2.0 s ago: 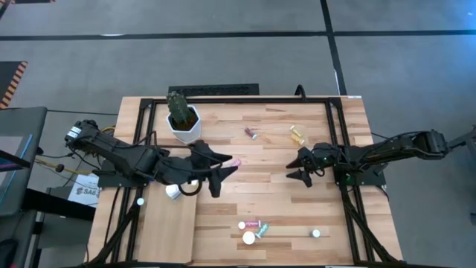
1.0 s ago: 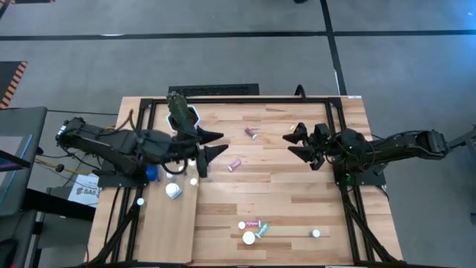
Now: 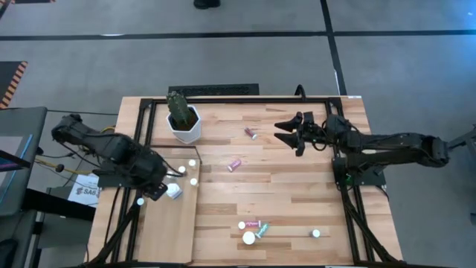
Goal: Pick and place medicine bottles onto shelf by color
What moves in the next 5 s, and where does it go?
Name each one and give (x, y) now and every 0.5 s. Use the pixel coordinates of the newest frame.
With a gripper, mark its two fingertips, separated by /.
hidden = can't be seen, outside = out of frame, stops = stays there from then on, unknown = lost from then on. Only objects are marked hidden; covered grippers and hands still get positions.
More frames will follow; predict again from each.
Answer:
robot's left gripper: (145, 190)/(153, 196) (128, 192)/(138, 194) (131, 196)/(141, 198) (133, 200)/(142, 203) (136, 202)/(145, 205) (139, 201)/(145, 203) (140, 201)/(145, 202) (137, 197)/(142, 199) (149, 202)/(154, 203) (151, 196)/(156, 197) (152, 192)/(157, 193)

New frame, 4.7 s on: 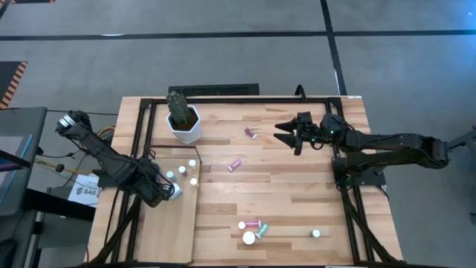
robot's left gripper: (151, 192)/(156, 194) (152, 191)/(158, 193) (153, 191)/(160, 192) (153, 187)/(160, 189) (164, 175)/(170, 177) (183, 147)/(188, 150) (191, 129)/(195, 133) (189, 119)/(193, 123) (188, 113)/(193, 117) stops
robot's right gripper: (273, 133)/(275, 124) (273, 135)/(275, 126) (273, 133)/(274, 124) (279, 125)/(283, 116) (279, 113)/(284, 105) (302, 129)/(310, 121) (297, 128)/(305, 122) (298, 133)/(306, 127) (298, 136)/(306, 131) (297, 137)/(304, 132) (297, 133)/(300, 131)

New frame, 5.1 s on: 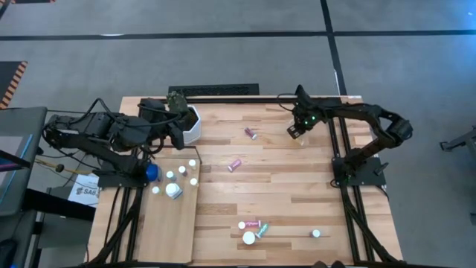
yellow medicine bottle: (295, 127) (281, 127) (267, 127) (260, 137) (254, 148) (251, 152) (251, 154) (253, 152) (239, 139) hidden hidden
robot's left gripper: (188, 112)/(193, 117) (215, 117)/(218, 125) (234, 125)/(236, 135) (249, 128)/(250, 146) (254, 138)/(252, 156) (254, 141)/(252, 156) (253, 152)/(251, 158) (253, 150)/(252, 156) (238, 143)/(239, 148) (181, 166)/(184, 170) (152, 191)/(156, 193)
robot's right gripper: (296, 132)/(299, 130) (284, 130)/(287, 127) (272, 136)/(274, 132) (264, 149)/(266, 145) (260, 158)/(261, 154) (258, 160)/(258, 156) (258, 161)/(259, 157) (264, 154)/(265, 145) (287, 127)/(290, 117) (292, 120)/(296, 109) (298, 122)/(304, 113)

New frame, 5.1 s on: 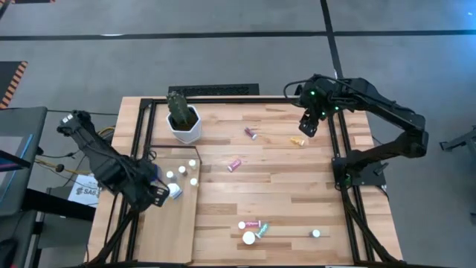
robot's left gripper: (150, 195)/(155, 197) (150, 202)/(154, 203) (148, 201)/(153, 202) (149, 203)/(154, 205) (146, 205)/(155, 207) (145, 206)/(154, 208) (145, 205)/(155, 207) (161, 184)/(170, 186) (182, 152)/(190, 156) (186, 142)/(194, 147) (202, 143)/(209, 148)
robot's right gripper: (300, 123)/(305, 114) (298, 122)/(304, 113) (298, 122)/(304, 113) (297, 121)/(303, 112) (299, 122)/(304, 113) (301, 123)/(306, 114) (304, 126)/(309, 116) (307, 134)/(313, 126) (314, 146)/(321, 139) (321, 175)/(329, 169) (329, 209)/(336, 201)

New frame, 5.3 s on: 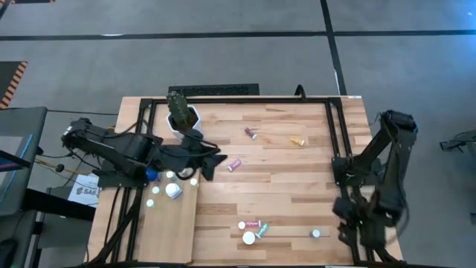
robot's left gripper: (220, 150)/(226, 156) (233, 159)/(239, 164) (234, 157)/(240, 163) (234, 157)/(240, 163) (234, 157)/(240, 162) (234, 157)/(239, 162) (234, 157)/(239, 162) (226, 148)/(229, 155) (208, 139)/(211, 148) (205, 137)/(209, 145) (205, 128)/(210, 136)
robot's right gripper: (338, 228)/(341, 217) (336, 243)/(339, 232) (322, 238)/(324, 227) (315, 239)/(317, 227) (310, 238)/(311, 226) (310, 236)/(310, 230) (303, 229)/(303, 222) (283, 206)/(283, 199) (260, 184)/(261, 177) (248, 170)/(250, 164) (249, 168)/(250, 163)

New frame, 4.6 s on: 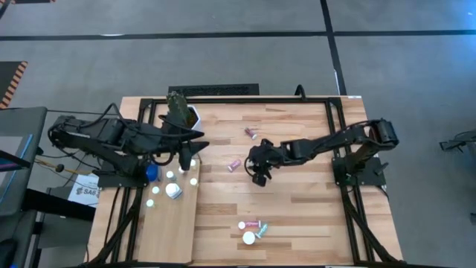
orange medicine bottle: hidden hidden (297, 141) (297, 141) hidden (297, 141) hidden hidden (296, 141) (282, 136) (272, 150)
robot's left gripper: (205, 135)/(209, 143) (205, 128)/(210, 135) (204, 129)/(209, 137) (204, 130)/(209, 138) (203, 130)/(208, 138) (203, 129)/(208, 137) (202, 122)/(208, 129) (202, 109)/(209, 115) (202, 108)/(208, 114) (202, 109)/(209, 115) (201, 115)/(208, 122)
robot's right gripper: (248, 168)/(250, 162) (248, 168)/(250, 163) (247, 168)/(249, 162) (244, 168)/(246, 162) (242, 167)/(245, 158) (251, 150)/(254, 141) (295, 144)/(300, 137) (297, 141)/(302, 135) (295, 144)/(299, 140) (277, 136)/(282, 137) (267, 150)/(272, 151)

